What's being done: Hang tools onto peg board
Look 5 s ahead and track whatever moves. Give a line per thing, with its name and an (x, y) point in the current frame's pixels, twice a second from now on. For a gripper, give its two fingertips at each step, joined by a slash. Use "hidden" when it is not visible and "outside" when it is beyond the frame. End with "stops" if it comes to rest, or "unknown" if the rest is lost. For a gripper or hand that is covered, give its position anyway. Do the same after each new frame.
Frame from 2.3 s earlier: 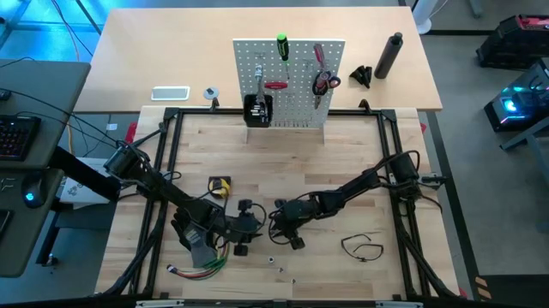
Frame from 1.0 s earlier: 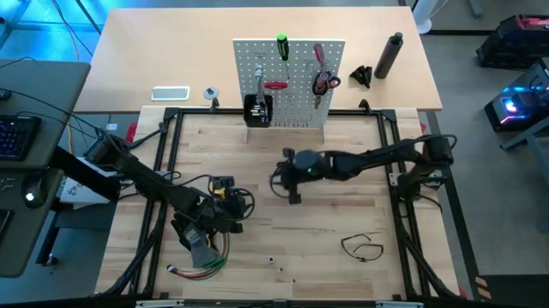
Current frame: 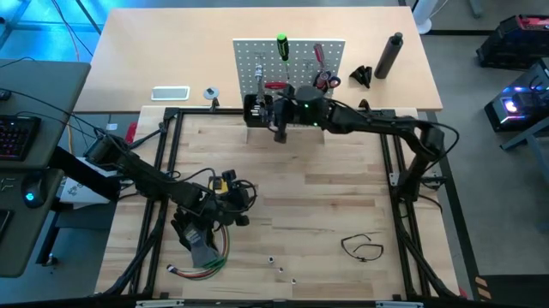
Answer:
robot's left gripper: (255, 186)/(257, 194) (256, 186)/(258, 194) (256, 186)/(258, 195) (257, 187)/(259, 195) (262, 200)/(263, 209) (262, 212)/(262, 221) (260, 242)/(258, 250) (268, 256)/(265, 265) (274, 256)/(272, 265) (276, 256)/(274, 264) (276, 257)/(275, 261)
robot's right gripper: (261, 114)/(262, 110) (259, 110)/(260, 106) (261, 108)/(262, 103) (261, 111)/(264, 102) (266, 124)/(268, 114) (278, 148)/(277, 137) (288, 174)/(285, 164) (296, 196)/(292, 187) (300, 206)/(296, 197) stops

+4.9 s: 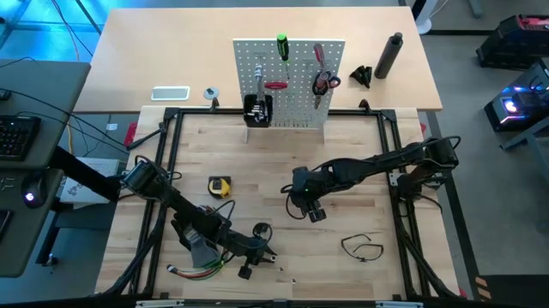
chrome socket: (272, 259) (273, 252) (269, 228) (259, 169) (253, 119) (256, 114) hidden hidden (261, 115) stops
robot's left gripper: (276, 257)/(274, 261) (276, 252)/(275, 257) (274, 226)/(272, 231) (262, 162)/(263, 167) (252, 114)/(254, 118) (257, 109)/(259, 113) (262, 104)/(264, 110) (258, 100)/(261, 109) (253, 101)/(257, 112) (257, 129)/(259, 140) (271, 199)/(269, 210)
robot's right gripper: (297, 206)/(293, 197) (299, 206)/(296, 197) (306, 206)/(303, 198) (310, 211)/(308, 202) (306, 215)/(304, 206) (303, 215)/(301, 207) stops

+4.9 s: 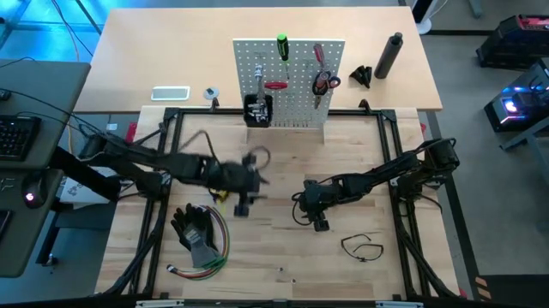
robot's left gripper: (269, 184)/(268, 196) (278, 237)/(274, 248) (278, 262)/(272, 272) (285, 267)/(279, 277) (285, 268)/(282, 274) (283, 259)/(281, 263) (274, 202)/(273, 206) (261, 129)/(261, 132) (257, 108)/(258, 112) stops

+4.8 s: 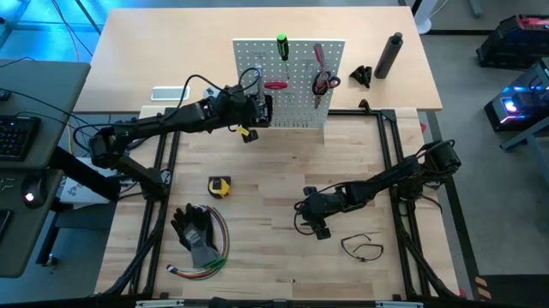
robot's left gripper: (259, 108)/(260, 113) (258, 108)/(261, 116) (260, 143)/(261, 152) (276, 216)/(274, 225) (285, 254)/(282, 262) (288, 269)/(283, 277) (294, 271)/(289, 279) (296, 278)/(291, 286) (299, 283)/(294, 291) (299, 284)/(295, 289) (299, 281)/(297, 284)

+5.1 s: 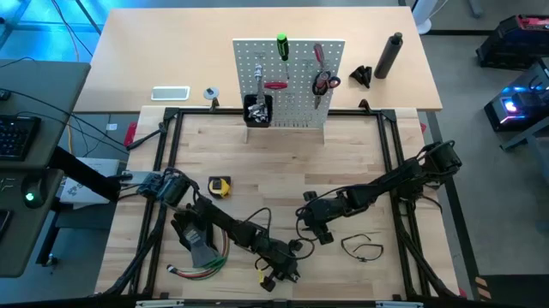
small chrome socket: (294, 275) hidden hidden hidden hidden hidden (255, 115) stops
robot's left gripper: (298, 278)/(297, 281) (293, 245)/(292, 247) (280, 175)/(279, 179) (258, 115)/(259, 119) (255, 105)/(255, 108) (258, 108)/(259, 113) (250, 106)/(252, 114) (237, 138)/(237, 146) (238, 165)/(238, 173) (240, 172)/(241, 180) (233, 171)/(235, 179)
robot's right gripper: (302, 229)/(299, 220) (305, 229)/(302, 220) (304, 226)/(301, 217) (298, 220)/(296, 211) (298, 218)/(295, 209) (298, 218)/(295, 209) (298, 218)/(295, 209) (296, 218)/(294, 209) (293, 216)/(292, 207) (291, 212)/(290, 203) (287, 207)/(286, 198)

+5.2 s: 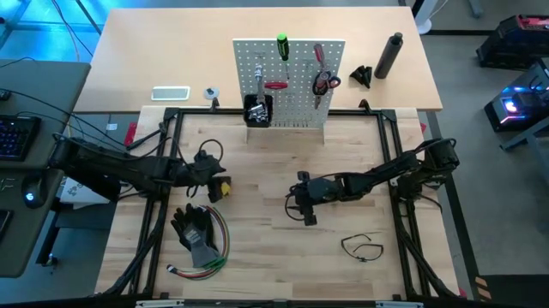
yellow and black tape measure: (220, 187) (220, 187) (220, 187) (220, 186) (235, 187) (249, 186) (249, 186) (249, 186) (249, 186) (251, 184) (255, 182)
robot's left gripper: (226, 171)/(229, 178) (218, 175)/(221, 182) (213, 176)/(217, 182) (216, 183)/(220, 189) (233, 184)/(237, 191) (248, 184)/(251, 191) (254, 182)/(257, 190) (234, 185)/(237, 193) (226, 184)/(230, 192) (234, 184)/(238, 191) (242, 169)/(245, 176)
robot's right gripper: (286, 207)/(285, 197) (284, 203)/(283, 193) (284, 203)/(282, 193) (284, 203)/(282, 193) (284, 204)/(282, 194) (284, 204)/(282, 194) (284, 204)/(283, 194) (284, 198)/(283, 189) (280, 197)/(279, 188) (279, 192)/(278, 183) (278, 190)/(278, 181)

